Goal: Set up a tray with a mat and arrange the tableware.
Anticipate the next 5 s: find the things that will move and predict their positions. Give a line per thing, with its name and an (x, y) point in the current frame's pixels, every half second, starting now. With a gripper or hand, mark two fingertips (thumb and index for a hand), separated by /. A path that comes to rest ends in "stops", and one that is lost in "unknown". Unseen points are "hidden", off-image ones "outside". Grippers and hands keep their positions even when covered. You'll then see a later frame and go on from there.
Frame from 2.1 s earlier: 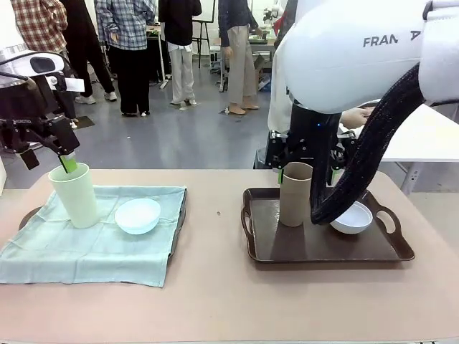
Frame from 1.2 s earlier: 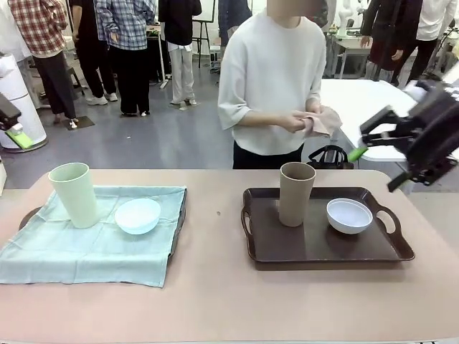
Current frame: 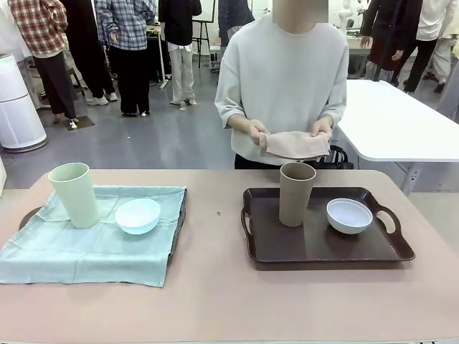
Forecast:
pink cloth mat: (294, 145) (293, 145) (292, 146) (283, 144) (281, 142) (295, 142) (310, 144) (301, 148) (299, 145) (298, 145) (289, 142)
hand on the left: (269, 133)/(263, 140) (267, 133)/(261, 140) (266, 133)/(259, 140) (258, 132)/(250, 139) (256, 132)/(250, 140) (268, 139)/(264, 145) (288, 130)/(291, 138) (295, 118)/(291, 129) (292, 118)/(288, 127) (290, 118)/(285, 127) (278, 110)/(278, 118)
hand on the right: (313, 134)/(319, 138) (312, 134)/(319, 138) (311, 133)/(318, 138) (304, 131)/(311, 135) (306, 128)/(312, 133) (316, 117)/(321, 123) (313, 115)/(318, 121) (298, 120)/(300, 126) (296, 118)/(299, 124) (297, 116)/(301, 122) (296, 113)/(297, 119)
robot's left gripper: outside outside outside outside outside (11, 113)/outside (96, 135)/(76, 138) (162, 168)/(147, 150) (179, 179)/(163, 163) (178, 174)/(163, 157) (210, 165)/(204, 145)
robot's right gripper: outside outside outside outside outside outside/(443, 158) (417, 195)/(380, 170) (398, 218)/(361, 200) (398, 216)/(362, 197) (397, 216)/(361, 198) (394, 202)/(356, 191)

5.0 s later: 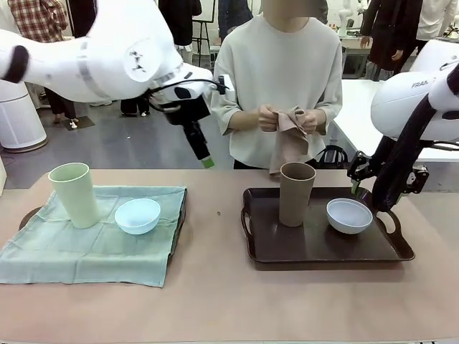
pink cloth mat: (289, 142) (283, 137) (285, 136) (287, 136) (290, 137) (292, 140) (289, 147) (290, 138) (285, 134) (287, 133) (296, 136)
hand on the left: (278, 110)/(278, 118) (278, 106)/(279, 112) (287, 107)/(286, 114) (289, 109)/(288, 116) (286, 112)/(286, 119) (280, 115)/(280, 122) (260, 111)/(259, 118) (258, 100)/(257, 105) (280, 92)/(279, 99) (294, 91)/(295, 98) (293, 99)/(297, 105)
hand on the right: (296, 113)/(297, 119) (290, 105)/(292, 110) (297, 104)/(291, 112) (301, 106)/(294, 115) (303, 110)/(300, 118) (311, 114)/(311, 121) (337, 118)/(340, 123) (339, 114)/(341, 121) (313, 101)/(313, 108) (299, 95)/(298, 102) (306, 102)/(303, 113)
robot's left gripper: (210, 165)/(204, 145) (245, 172)/(245, 149) (263, 180)/(261, 162) (265, 180)/(262, 161) (266, 181)/(263, 162) (266, 195)/(263, 176) (266, 212)/(265, 194) (273, 217)/(272, 199) (286, 215)/(285, 197) (293, 216)/(292, 197) (299, 217)/(299, 198)
robot's right gripper: (394, 202)/(356, 191) (394, 203)/(356, 196) (394, 203)/(357, 195) (394, 203)/(356, 195) (394, 203)/(357, 196) (390, 209)/(355, 203) (384, 213)/(350, 207) (385, 222)/(351, 216) stops

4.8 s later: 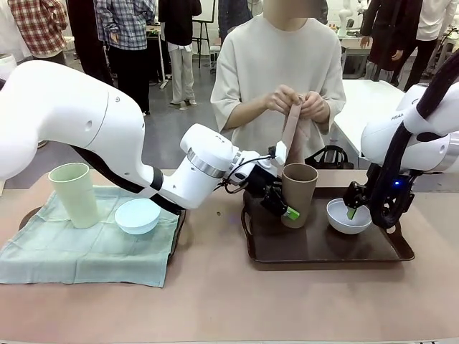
tall brown cup: (298, 195) (300, 195) (301, 194) (301, 189) (300, 169) (298, 138) stops
pale lavender bowl: (349, 216) (349, 216) (348, 216) (348, 215) (366, 198) (400, 167) (402, 166) (404, 164) stops
pink cloth mat: (294, 135) (296, 136) (292, 136) (295, 137) (301, 134) (305, 134) (309, 137) (313, 140) (308, 181) (320, 205) (325, 223)
hand on the left: (296, 95)/(299, 102) (286, 101)/(291, 109) (285, 103)/(290, 110) (297, 107)/(300, 111) (288, 109)/(288, 116) (264, 107)/(266, 112) (255, 114)/(256, 120) (246, 120)/(246, 127) (246, 174)/(242, 182) (251, 205)/(254, 216) (250, 226)/(252, 239)
hand on the right: (301, 97)/(301, 105) (315, 105)/(311, 114) (314, 107)/(311, 115) (305, 108)/(300, 119) (322, 100)/(318, 107) (350, 90)/(345, 98) (367, 99)/(364, 107) (385, 107)/(383, 115) (389, 167)/(391, 176) (423, 202)/(422, 211) (425, 222)/(425, 231)
robot's left gripper: (297, 217)/(297, 198) (303, 217)/(303, 204) (302, 216)/(302, 200) (305, 209)/(304, 207) (301, 193)/(299, 176) (303, 163)/(298, 143) stops
robot's right gripper: (384, 222)/(351, 217) (378, 223)/(355, 220) (374, 223)/(358, 221) (367, 222)/(365, 222) (385, 201)/(384, 201) (431, 167)/(429, 167) stops

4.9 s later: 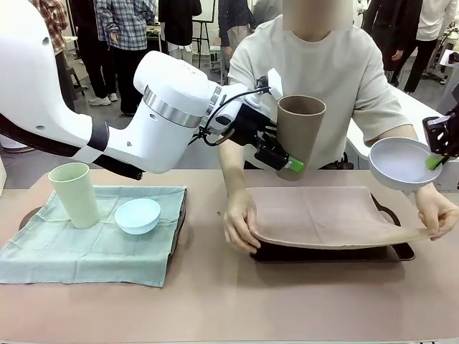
tall brown cup: (298, 137) (298, 137) (298, 137) (298, 137) (295, 144) (290, 170) (289, 187) (290, 193) stops
pale lavender bowl: (405, 164) (405, 164) (405, 164) (405, 164) (401, 172) (380, 197) (364, 210) (359, 210) (350, 206) (343, 210) (342, 216)
pink cloth mat: (324, 219) (328, 241) stops
hand on the left: (255, 231)/(260, 246) (227, 203)/(224, 212) (242, 183)/(240, 187) (242, 178)/(241, 184) (231, 163)/(227, 168) (229, 160)/(225, 167) (230, 156)/(226, 165) (226, 157)/(222, 166) (221, 158)/(218, 167) (217, 159)/(214, 168) (217, 160)/(213, 169)
hand on the right: (433, 229)/(432, 238) (394, 198)/(394, 204) (361, 183)/(366, 187) (361, 178)/(364, 181) (322, 163)/(327, 168) (320, 168)/(326, 174) (322, 168)/(326, 175) (317, 168)/(322, 175) (311, 167)/(314, 174) (305, 166)/(308, 174) (302, 166)/(305, 174)
robot's left gripper: (302, 166)/(297, 146) (302, 166)/(297, 146) (302, 166)/(297, 146) (302, 166)/(297, 146) (301, 167)/(296, 148) (292, 201)/(290, 183) (295, 219)/(295, 199) (293, 218)/(293, 198) stops
robot's right gripper: (433, 166)/(431, 166) (433, 166)/(431, 166) (433, 166)/(431, 166) (433, 166)/(431, 166) (432, 168)/(430, 168) (403, 207)/(401, 207) (385, 222)/(383, 221) (385, 221)/(384, 220) (370, 208)/(369, 208) (361, 216)/(360, 216) (362, 220)/(361, 220)

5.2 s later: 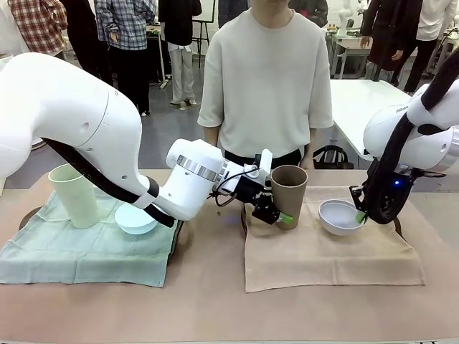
hand on the left: (217, 161)/(214, 169) (218, 161)/(214, 169) (218, 161)/(214, 169) (219, 162)/(215, 170) (222, 166)/(218, 173) stops
robot's left gripper: (291, 221)/(292, 201) (289, 221)/(290, 199) (273, 222)/(272, 203) (241, 212)/(237, 193) (212, 189)/(195, 171) (192, 183)/(168, 167) (190, 187)/(167, 171) (190, 187)/(167, 171) (172, 184)/(148, 169) (112, 181)/(88, 170) (56, 159)/(34, 162)
robot's right gripper: (365, 222)/(357, 220) (370, 224)/(355, 221) (391, 202)/(367, 198) (422, 185)/(391, 182) (436, 172)/(403, 169) (437, 173)/(404, 171) (438, 172)/(404, 170) (438, 172)/(404, 170) (450, 187)/(416, 183) outside/(445, 197) outside/(438, 182)

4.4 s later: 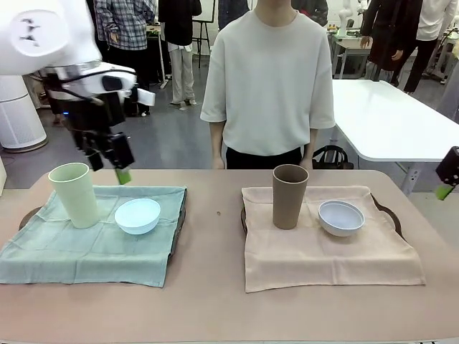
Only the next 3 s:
robot's left gripper: (123, 182)/(98, 169) (70, 164)/(46, 163) (5, 157)/outside outside outside outside outside
robot's right gripper: outside/(440, 196) outside/(441, 185) outside/(438, 176) outside outside stops

